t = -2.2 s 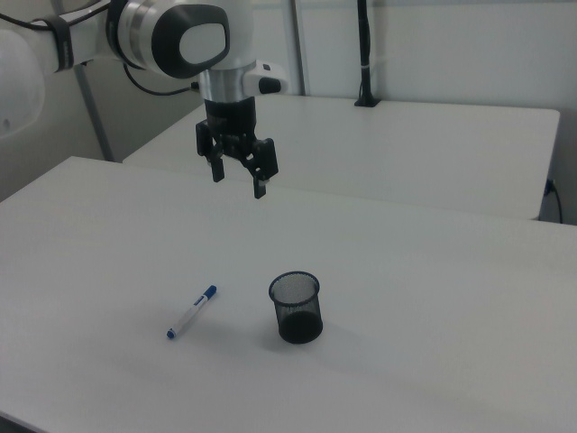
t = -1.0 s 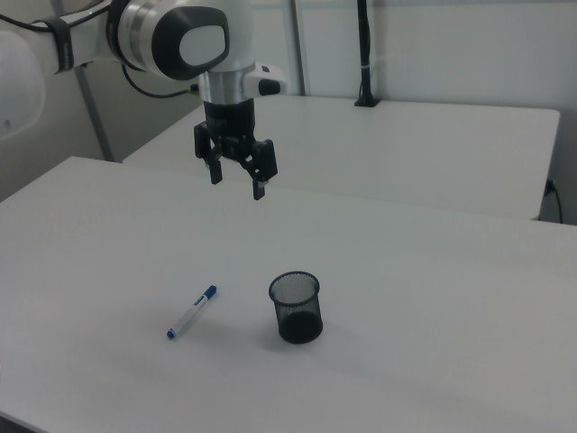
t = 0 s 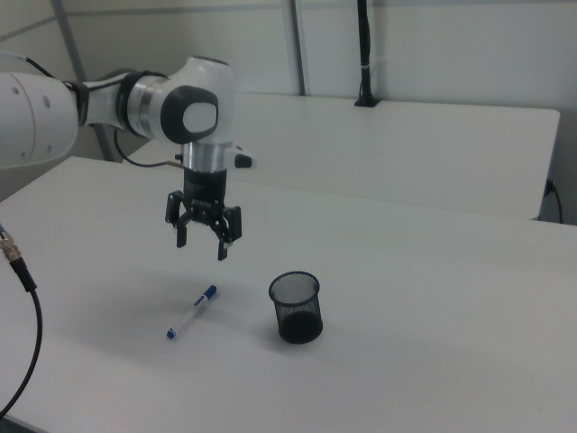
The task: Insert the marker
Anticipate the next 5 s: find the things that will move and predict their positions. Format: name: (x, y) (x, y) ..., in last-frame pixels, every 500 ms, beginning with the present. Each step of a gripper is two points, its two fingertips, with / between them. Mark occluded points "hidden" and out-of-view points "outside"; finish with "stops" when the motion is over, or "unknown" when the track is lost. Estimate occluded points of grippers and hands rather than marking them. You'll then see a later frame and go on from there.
white marker with blue cap: (192, 312) (192, 312) (192, 312) (192, 313) (192, 313) (192, 306) (192, 280) (191, 254) (229, 247) (273, 243) (304, 244)
gripper: (222, 258)/(184, 247) (212, 289)/(177, 279) (211, 298)/(181, 290) (211, 303)/(186, 297) (205, 304)/(195, 301) (203, 303)/(197, 302) (203, 290)/(196, 289) (202, 247)/(195, 245) (220, 212)/(212, 210) (286, 207)/(279, 205) (322, 232)/(315, 230)

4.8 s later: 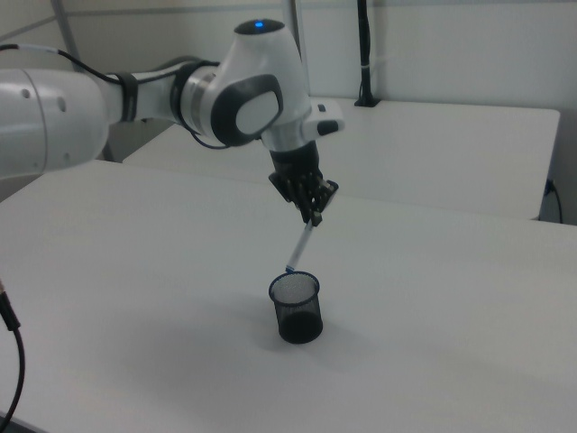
white marker with blue cap: (304, 241) (305, 251) (306, 262) (304, 276) (301, 291) (298, 301) stops
gripper: (318, 223)/(310, 220) (323, 238)/(316, 235) (322, 246)/(315, 243) (319, 257)/(312, 254) (314, 266)/(307, 264) (324, 268)/(297, 258) (324, 232)/(285, 219) (246, 188)/(204, 177) (227, 182)/(187, 173) (225, 181)/(187, 170) (224, 180)/(188, 168)

